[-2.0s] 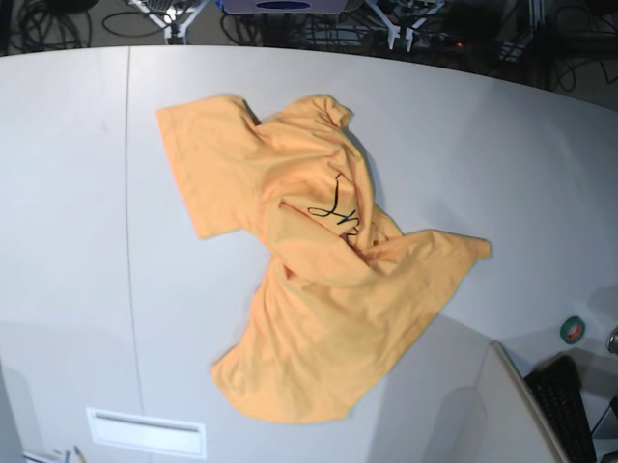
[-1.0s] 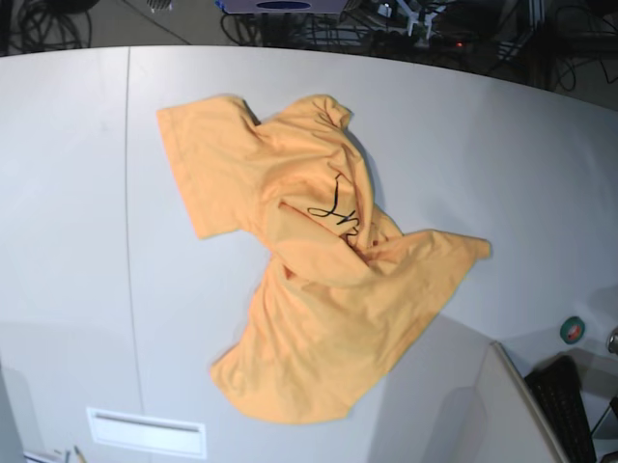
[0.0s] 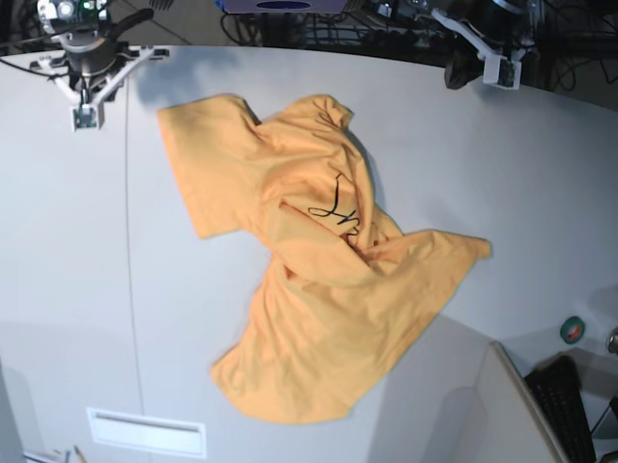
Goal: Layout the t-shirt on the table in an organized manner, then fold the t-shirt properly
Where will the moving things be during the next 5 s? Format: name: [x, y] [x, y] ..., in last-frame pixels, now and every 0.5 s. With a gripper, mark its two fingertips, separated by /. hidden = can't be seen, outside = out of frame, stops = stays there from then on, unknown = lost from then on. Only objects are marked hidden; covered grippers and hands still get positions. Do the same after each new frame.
orange t-shirt: [311, 258] [311, 258] [311, 258] [314, 256] [302, 263] [289, 269] [286, 270] stops
robot's left gripper: [452, 86]/[451, 85] [438, 214]/[417, 214] [459, 274]/[427, 281] [477, 244]/[447, 248] [470, 261]/[448, 263] [544, 211]/[524, 216] [585, 171]/[550, 181] [573, 165]/[537, 175] [501, 176]/[461, 177] [475, 211]/[437, 217] [446, 214]/[445, 214]
robot's right gripper: [109, 104]/[109, 104] [187, 179]/[150, 181] [177, 199]/[142, 202] [186, 212]/[160, 213] [152, 247]/[151, 247] [132, 327]/[131, 327] [145, 336]/[114, 337] [125, 289]/[97, 287] [124, 280]/[123, 280] stops

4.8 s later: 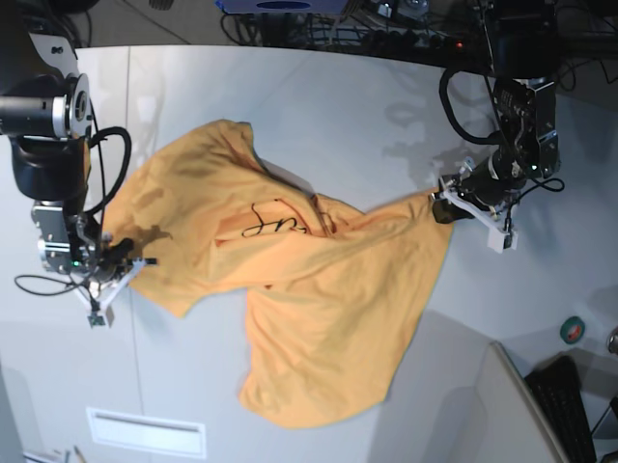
orange t-shirt: [286, 270] [280, 269] [239, 307] [270, 301] [287, 288] [290, 278] [290, 278] [290, 278] [289, 275] stops
robot's left gripper: [454, 216]/[436, 219] [460, 233]/[458, 234] [426, 376]/[424, 376] [432, 335]/[430, 335] [444, 188]/[442, 188] [492, 181]/[439, 178] [546, 168]/[546, 168] [538, 154]/[538, 154] [533, 153]/[533, 153] [447, 138]/[408, 145] [461, 213]/[461, 213]
robot's right gripper: [125, 279]/[124, 279] [121, 255]/[120, 255] [69, 399]/[67, 399] [44, 343]/[42, 343] [119, 181]/[118, 181] [153, 143]/[128, 152] [151, 227]/[151, 227] [133, 204]/[132, 204] [185, 126]/[184, 126] [152, 139]/[151, 139] [153, 163]/[153, 164]

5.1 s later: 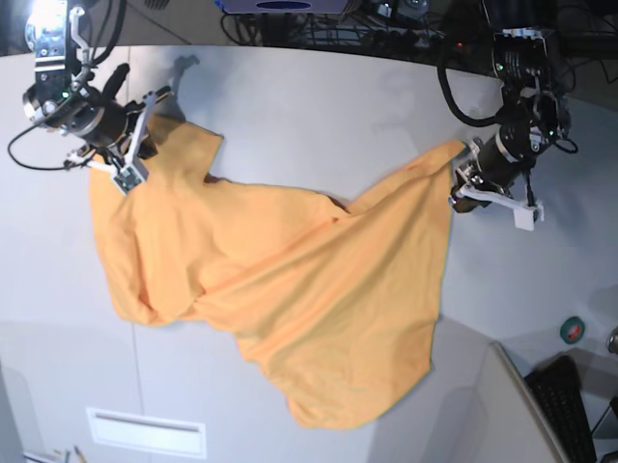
orange t-shirt: [288, 273] [288, 272] [288, 271] [288, 271] [288, 271] [288, 271] [293, 264] [295, 260] stops
robot's left gripper: [456, 213]/[456, 213] [416, 166]/[416, 166] [432, 124]/[432, 124] [468, 112]/[442, 135] [456, 142]/[441, 162] [440, 146]/[439, 147] [455, 156]/[455, 156] [460, 157]/[459, 157] stops
robot's right gripper: [153, 161]/[153, 161] [153, 161]/[153, 161] [153, 167]/[152, 167] [153, 166]/[153, 166] [151, 167]/[151, 167] [86, 177]/[69, 173] [105, 191]/[88, 184] [108, 190]/[97, 185] [109, 183]/[100, 179] [127, 178]/[117, 174] [116, 170]/[116, 170]

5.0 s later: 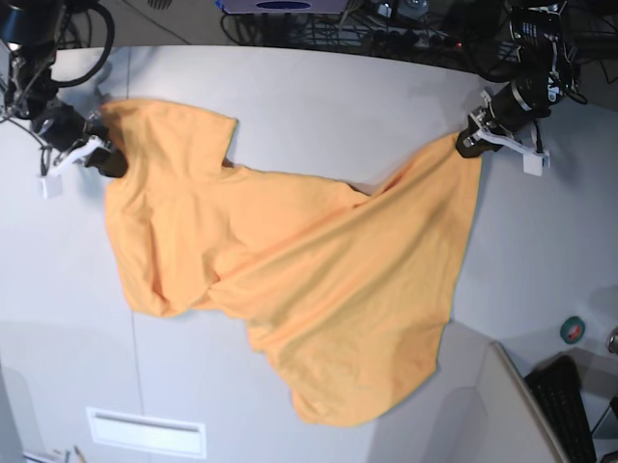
orange t-shirt: [299, 259] [294, 271] [263, 310] [215, 384] [230, 349] [234, 311] [231, 276] [233, 271] [238, 283] [239, 293] [239, 300]
robot's left gripper: [464, 157]/[463, 157] [467, 209]/[466, 209] [440, 383]/[439, 383] outside [438, 354]/[437, 354] [437, 220]/[436, 220] [434, 174]/[432, 174] [464, 137]/[462, 137] [466, 182]/[465, 182] [459, 225]/[458, 225] [462, 252]/[461, 252]
robot's right gripper: [116, 170]/[116, 170] [77, 202]/[76, 202] [25, 339]/[24, 338] outside [1, 297]/[0, 297] [44, 204]/[44, 204] [44, 158]/[44, 158] [52, 115]/[52, 115] [42, 176]/[42, 176] [57, 241]/[56, 240] [61, 271]/[60, 271]

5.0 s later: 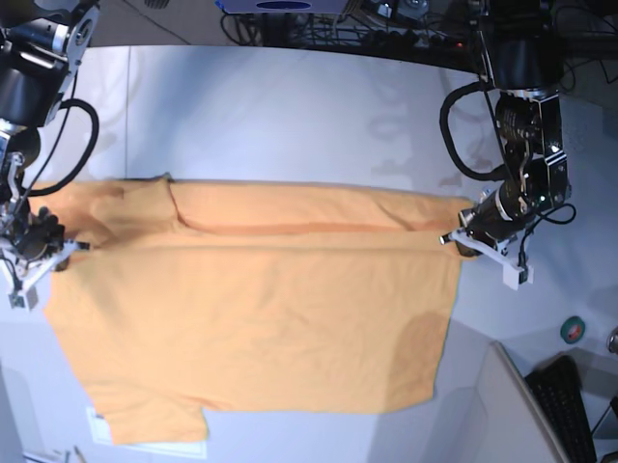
robot's left gripper: [462, 252]/[461, 252] [458, 265]/[457, 265] [474, 271]/[445, 283] [512, 224]/[478, 258] [498, 198]/[467, 232] [495, 206]/[464, 241] [479, 226]/[448, 260] [470, 230]/[454, 249] [468, 232]/[453, 251] [469, 233]/[454, 251] [460, 235]/[458, 236]
robot's right gripper: [61, 271]/[60, 271] [66, 276]/[66, 276] [73, 279]/[59, 275] [20, 260]/outside [51, 183]/[42, 158] [48, 211]/[42, 186] [44, 202]/[39, 177] [30, 198]/[26, 173] [38, 209]/[31, 185] [45, 208]/[39, 187] [55, 196]/[55, 194]

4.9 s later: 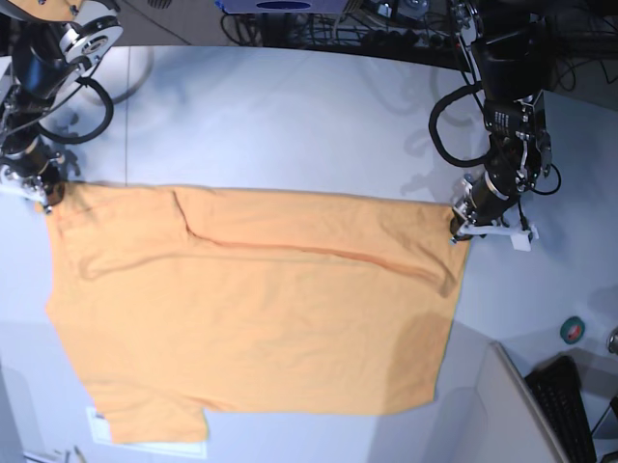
orange t-shirt: [242, 303] [241, 311] [253, 321] [255, 267] [257, 213] [257, 205] [258, 199] stops
robot's left gripper: [461, 235]/[459, 237] [467, 287]/[465, 289] [491, 282]/[489, 284] [486, 197]/[484, 198] [491, 137]/[489, 138] [491, 126]/[489, 128] [491, 121]/[489, 122] [539, 107]/[512, 136] [559, 176]/[558, 178] [560, 174]/[559, 174] [552, 166]/[552, 166]
robot's right gripper: [53, 196]/[53, 195] [30, 253]/[29, 252] [16, 257]/[15, 255] [29, 178]/[28, 177] [45, 112]/[44, 110] [42, 102]/[41, 100] [42, 96]/[41, 95] [22, 104]/[7, 84] [18, 250]/outside [61, 252]/[41, 239] [59, 248]/[58, 247]

